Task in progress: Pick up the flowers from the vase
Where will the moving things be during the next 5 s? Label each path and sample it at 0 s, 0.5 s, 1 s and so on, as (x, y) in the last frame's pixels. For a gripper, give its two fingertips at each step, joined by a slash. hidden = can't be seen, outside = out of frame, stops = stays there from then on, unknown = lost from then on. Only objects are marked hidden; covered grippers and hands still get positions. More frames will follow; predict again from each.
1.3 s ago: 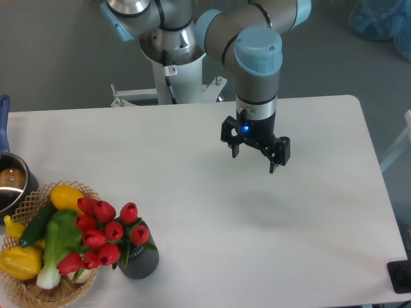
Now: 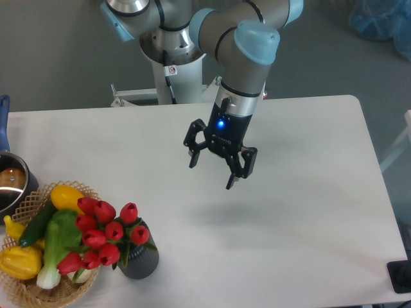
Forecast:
bouquet of red tulips: (108, 237) (108, 237) (108, 237) (108, 237) (108, 237) (107, 238) (107, 230) (108, 221) (111, 211) (121, 203) (129, 197)
gripper: (227, 187)/(193, 168) (200, 187)/(167, 164) (168, 220)/(137, 192) (151, 232)/(122, 200) (147, 242)/(119, 208) (130, 243)/(111, 217) (122, 229)/(122, 229) (116, 220)/(116, 220) (122, 201)/(122, 201) (130, 193)/(130, 193) (136, 188)/(136, 188)

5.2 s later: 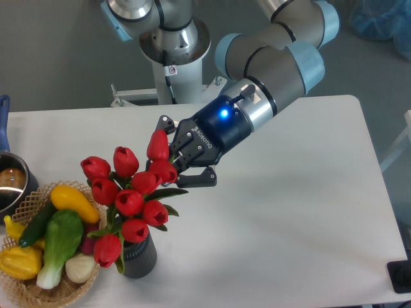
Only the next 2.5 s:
bouquet of red tulips: (132, 195) (148, 185) (188, 184) (241, 194) (294, 204) (292, 202)
gripper: (139, 186)/(139, 186) (149, 179)/(149, 179) (189, 169)/(189, 169) (267, 182)/(267, 182) (305, 191)/(305, 191) (298, 184)/(298, 184)

